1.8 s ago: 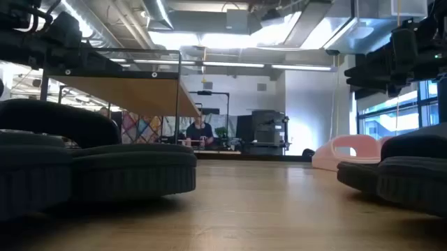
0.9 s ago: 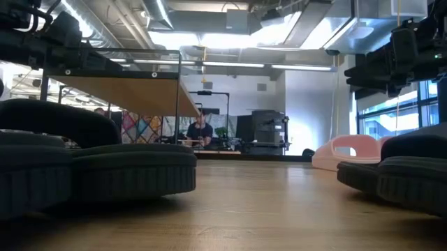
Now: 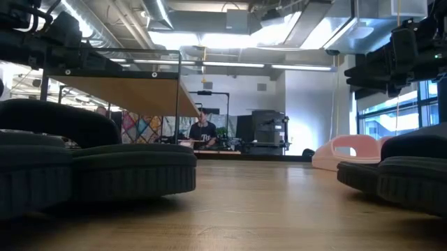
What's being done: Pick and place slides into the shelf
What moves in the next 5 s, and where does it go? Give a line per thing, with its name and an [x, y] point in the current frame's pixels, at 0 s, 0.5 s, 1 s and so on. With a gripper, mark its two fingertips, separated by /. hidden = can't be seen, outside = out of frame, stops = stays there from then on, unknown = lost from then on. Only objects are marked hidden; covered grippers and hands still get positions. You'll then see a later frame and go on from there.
robot's right gripper: [344, 75]/[346, 82] [344, 75]/[346, 82] [344, 75]/[346, 82] [344, 75]/[346, 82] [344, 73]/[346, 81] [343, 44]/[342, 49] [346, 78]/[342, 75] [398, 134]/[386, 127] [395, 138]/[384, 130] stops

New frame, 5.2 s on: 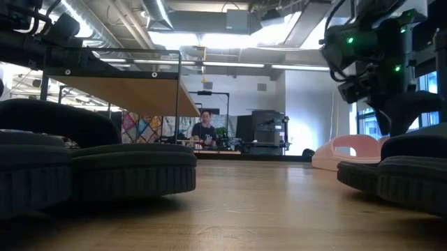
pink slide sandal: [386, 152] [386, 152] [360, 126] [329, 94] [292, 71] [247, 64] [202, 56] [177, 70] [173, 82] [173, 83] [174, 89]
robot's right gripper: [396, 144]/[386, 136] [399, 151]/[393, 146] [404, 132]/[403, 131] [355, 90]/[354, 90] [266, 47]/[267, 46] [224, 26]/[224, 25] [195, 43]/[195, 42] [172, 56]/[172, 55] [169, 70]/[168, 70] [167, 70]/[167, 69] [166, 78]/[165, 77]

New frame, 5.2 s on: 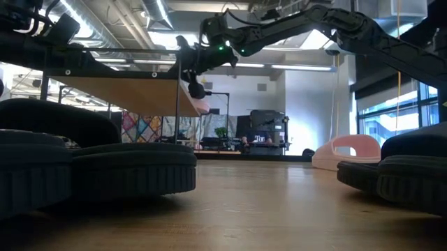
pink slide sandal: [175, 92] [175, 93] [176, 94] [177, 95] [177, 95] [179, 97] [183, 100] [184, 99] stops
robot's right gripper: [166, 78]/[165, 75] [166, 78]/[165, 73] [166, 79]/[165, 75] [168, 80]/[167, 76] [166, 80]/[165, 74] [171, 86]/[169, 73] [175, 90]/[172, 78] [176, 90]/[174, 79] [179, 92]/[178, 81] [183, 84]/[182, 73] [214, 84]/[215, 79]

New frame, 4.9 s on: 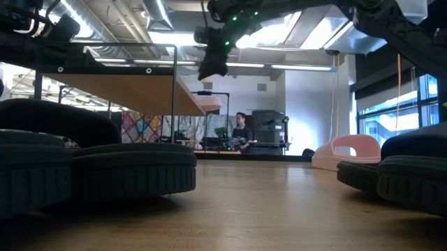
wooden shelf with black metal frame: [119, 96] [119, 96] [119, 96] [119, 96] [119, 96] [119, 96] [119, 96] [119, 95] [115, 94] [108, 91] [108, 91]
robot's left gripper: [115, 75]/[118, 74] [115, 75]/[118, 74] [115, 75]/[118, 74] [110, 47]/[111, 41] [95, 30]/[77, 10] [95, 43]/[73, 22] [77, 13]/outside [47, 5]/outside outside outside outside
robot's right gripper: [201, 80]/[202, 73] [225, 95]/[226, 93] [227, 96]/[230, 95] [237, 100]/[239, 100] [238, 100]/[240, 100] [237, 100]/[239, 100] [243, 68]/[248, 70] [249, 59]/[252, 60] [283, 80]/[286, 75] [298, 81]/[301, 79] [323, 122]/[323, 116]

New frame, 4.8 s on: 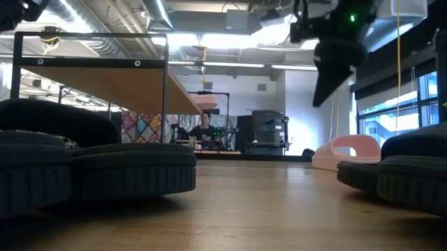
wooden shelf with black metal frame: [108, 91] [108, 91] [110, 92] [118, 96] [122, 97] stops
robot's left gripper: outside outside [67, 11]/outside [121, 38]/[104, 10] [138, 43]/[126, 19] outside outside [78, 16]/outside [63, 14]/outside [60, 14]/outside [60, 14]/outside
robot's right gripper: [317, 108]/[317, 103] [328, 131]/[329, 123] [326, 130]/[327, 123] [326, 130]/[327, 123] [326, 130]/[327, 123] [327, 131]/[326, 123] [334, 134]/[332, 127] [346, 130]/[341, 122] [354, 116]/[348, 106] [348, 120]/[342, 110] [348, 143]/[338, 130]

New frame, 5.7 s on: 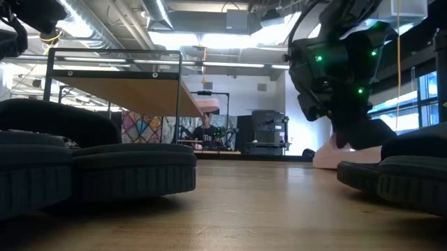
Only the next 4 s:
pink slide sandal: [351, 152] [322, 92] [257, 22] [227, 3] [208, 33] [183, 43] [172, 70] [174, 78] [177, 85]
robot's right gripper: [340, 146]/[339, 145] [308, 95]/[308, 94] [245, 8]/[245, 8] outside [199, 18]/[199, 17] [171, 25]/[171, 25] [159, 55]/[158, 55] [161, 63]/[160, 62] [157, 76]/[157, 75]

